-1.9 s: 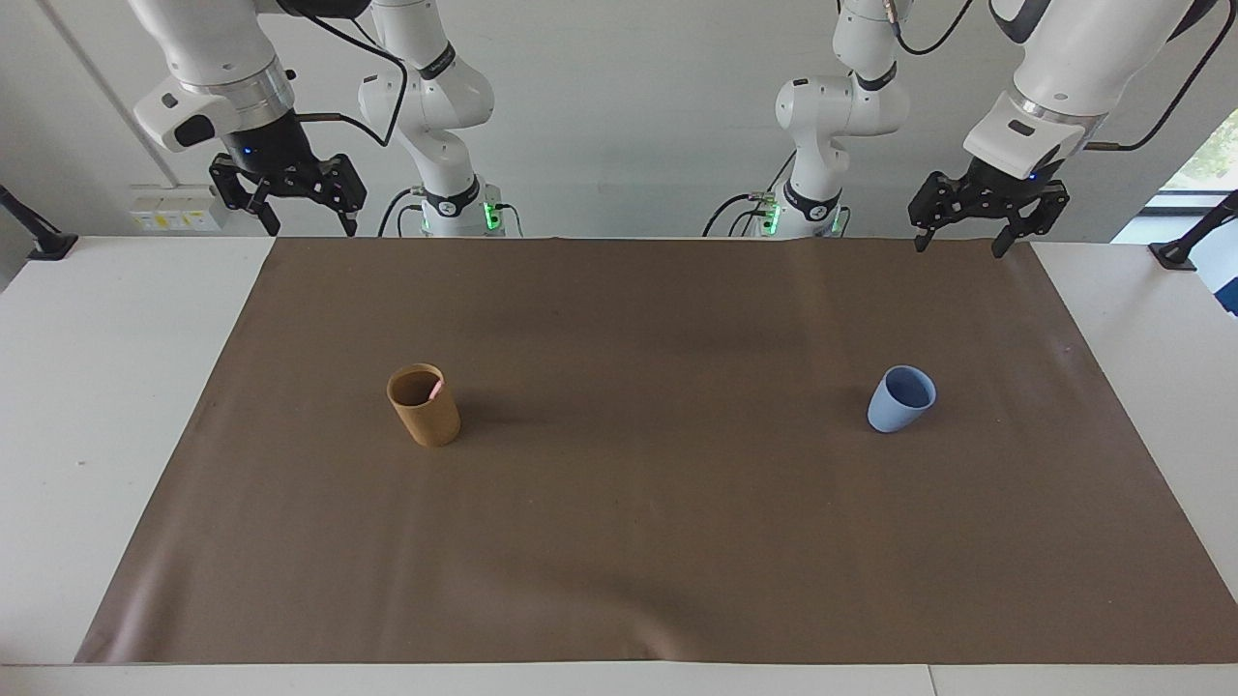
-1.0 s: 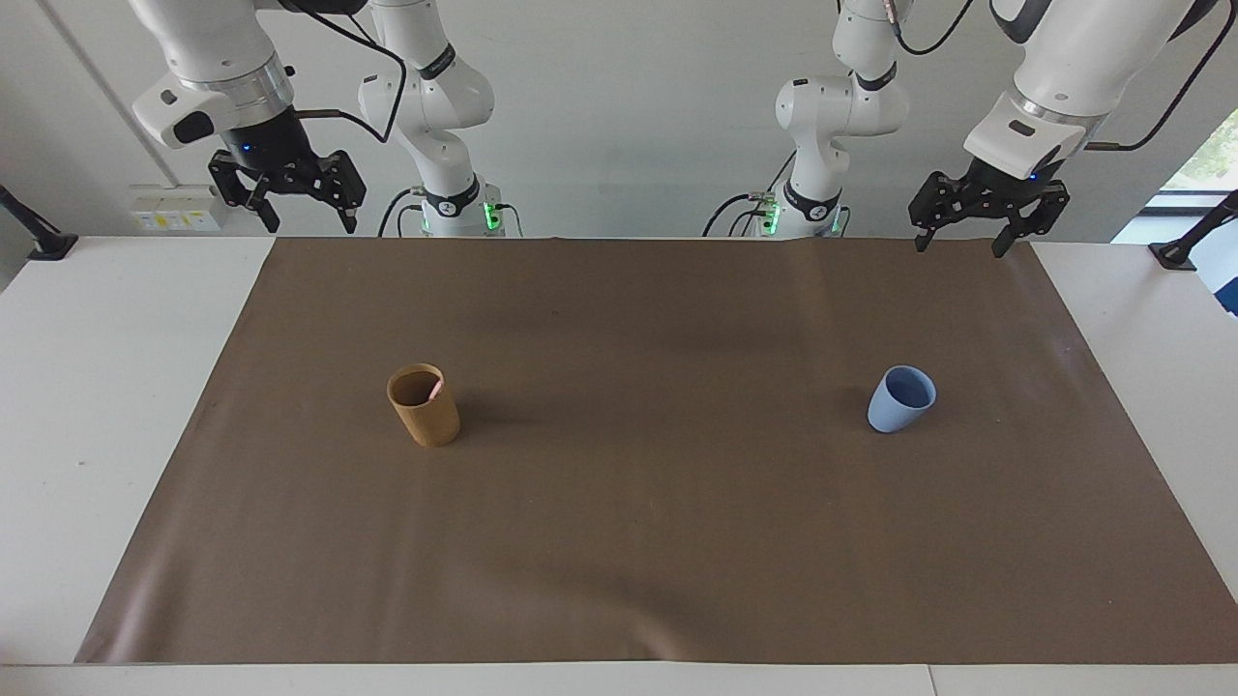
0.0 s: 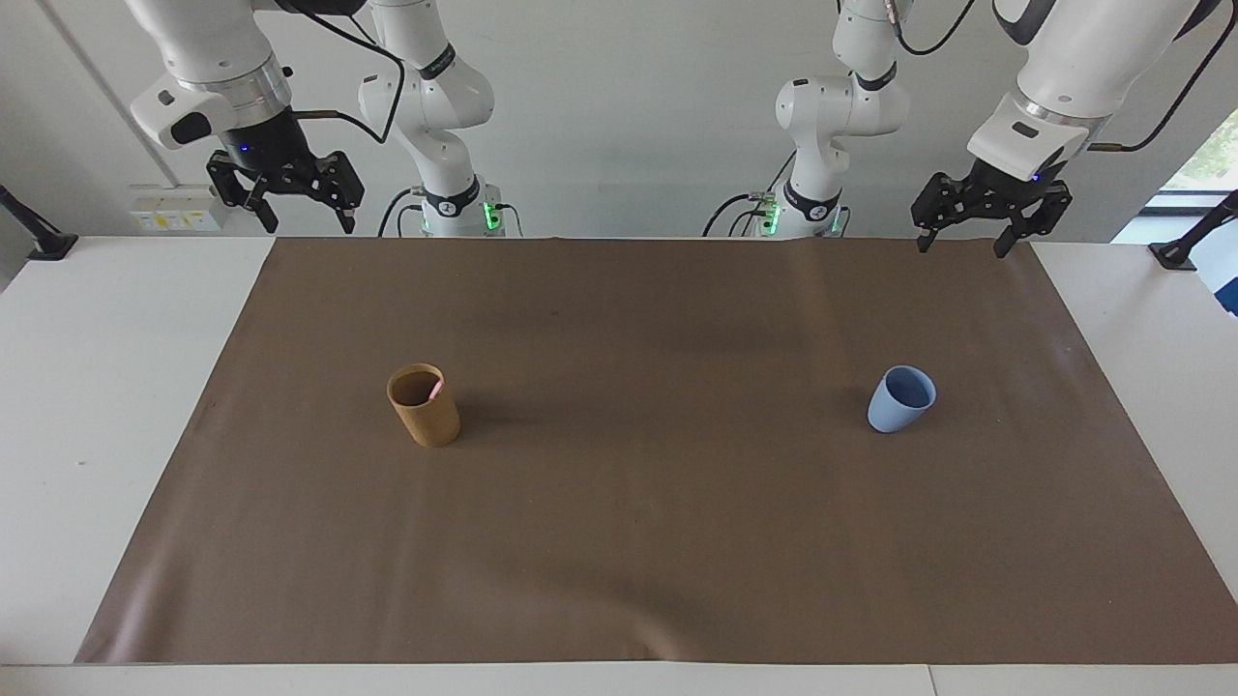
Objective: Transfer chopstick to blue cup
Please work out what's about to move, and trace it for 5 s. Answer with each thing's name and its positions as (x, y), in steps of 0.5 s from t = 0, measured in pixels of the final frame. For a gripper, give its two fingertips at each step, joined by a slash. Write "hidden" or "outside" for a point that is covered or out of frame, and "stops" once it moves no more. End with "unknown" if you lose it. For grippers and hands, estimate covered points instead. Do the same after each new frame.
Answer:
robot's left gripper: (928, 246)/(999, 250) (929, 247)/(1000, 251) (928, 246)/(999, 250) (928, 245)/(999, 249) (927, 245)/(997, 249) (926, 245)/(997, 248) (926, 245)/(997, 249) (926, 245)/(997, 249) (928, 245)/(999, 248) (945, 256)/(1015, 258) (919, 327)/(983, 332)

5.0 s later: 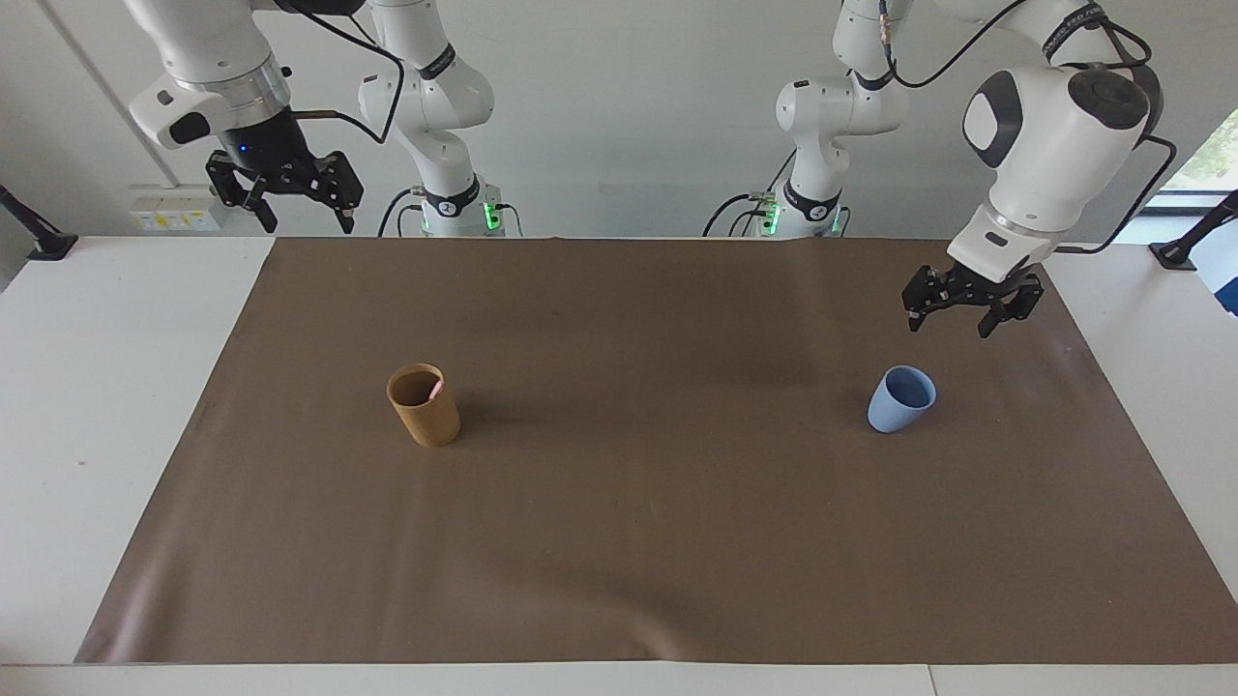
blue cup: (900, 398) (900, 398) (900, 398) (823, 394) (723, 376) (667, 363) stops
robot's left gripper: (918, 329)/(983, 334) (919, 390)/(975, 393) (926, 401)/(944, 402) (883, 399)/(886, 399) (733, 368)/(736, 368) (678, 356)/(700, 357) (716, 339)/(772, 340) (849, 290)/(911, 297) (928, 236)/(998, 243) (920, 231)/(988, 238) (920, 231)/(988, 238)
robot's right gripper: (275, 227)/(347, 228) (275, 227)/(347, 228) (275, 227)/(347, 228) (275, 227)/(347, 228) (271, 227)/(342, 228) (271, 233)/(344, 234) (283, 248)/(354, 248) (335, 311)/(399, 285) (389, 380)/(443, 339) (409, 417)/(462, 377) (429, 423)/(456, 403)

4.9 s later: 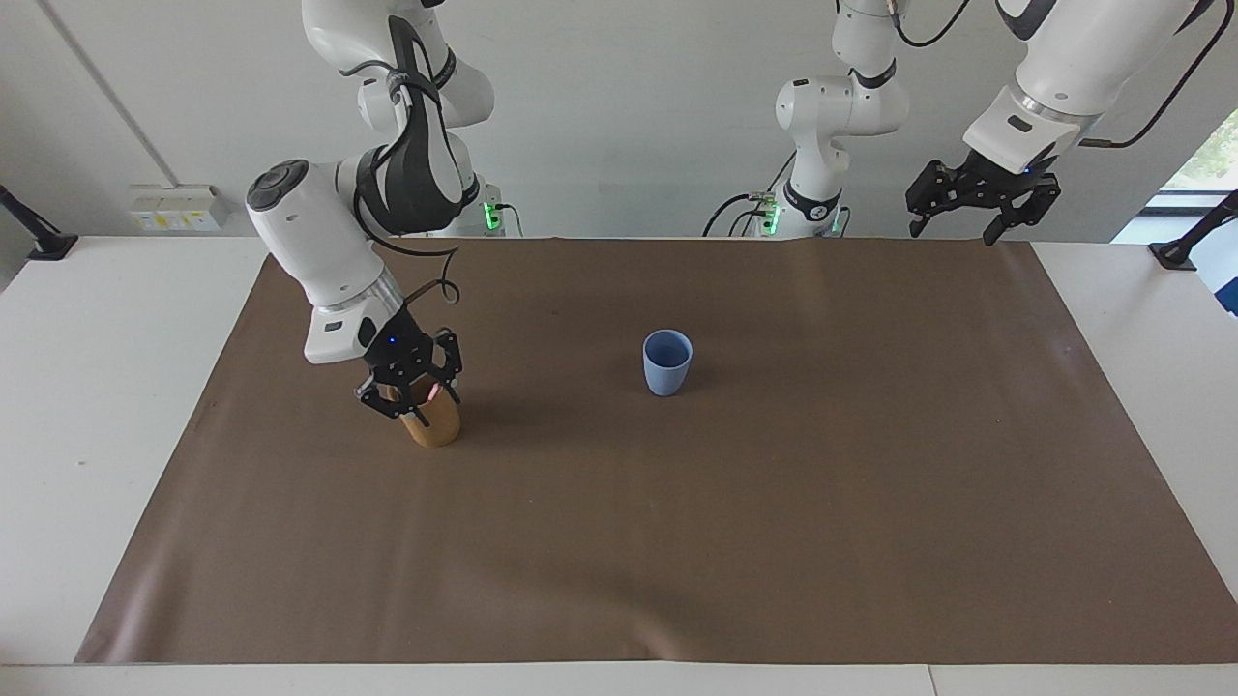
pink chopstick: (431, 396) hidden (422, 387) (413, 336) (497, 309) (617, 306) (655, 329) (670, 349) (673, 360) stops
robot's right gripper: (426, 424)/(456, 401) (439, 413)/(442, 411) (418, 383)/(421, 381) (404, 327)/(407, 325) (511, 302)/(514, 301) (624, 300)/(627, 298) (688, 329)/(691, 327) (690, 354)/(693, 353) (680, 361)/(687, 358) (642, 366)/(695, 343) (504, 334)/(572, 320)

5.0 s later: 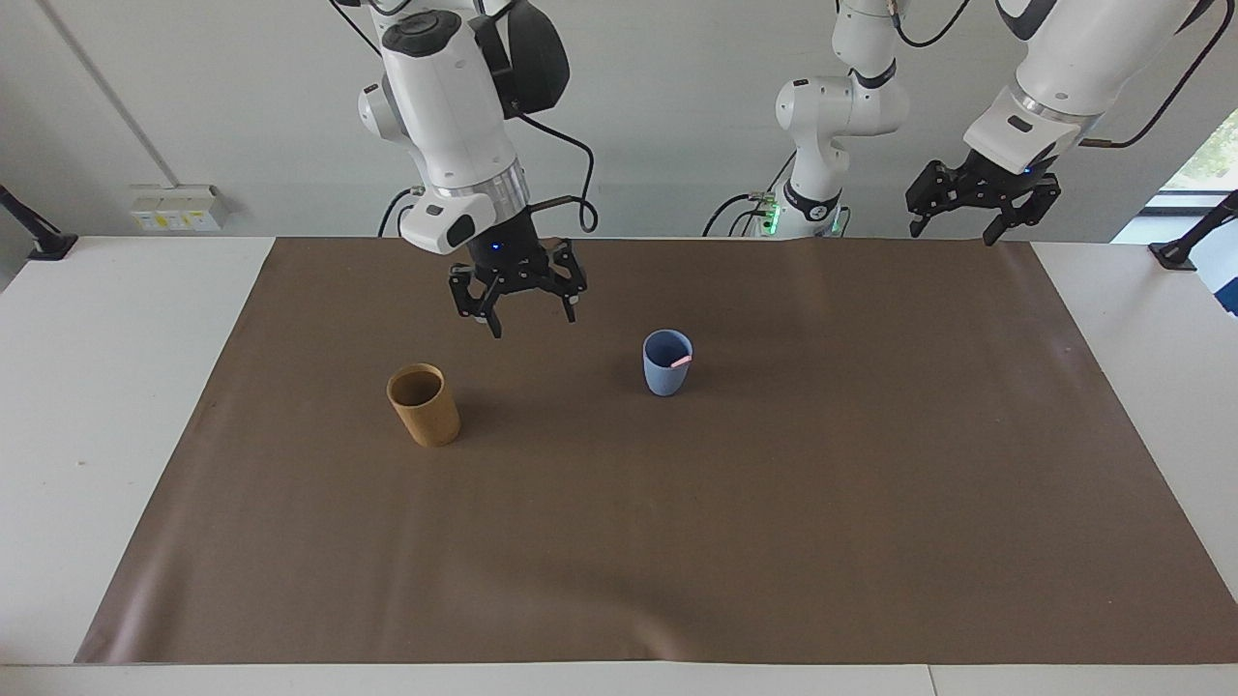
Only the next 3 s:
robot's right gripper: (499, 332)/(567, 318) (406, 287)/(480, 284) (300, 259)/(371, 264) (251, 250)/(318, 257) (262, 244)/(333, 248) (285, 244)/(357, 246) (283, 244)/(355, 246)

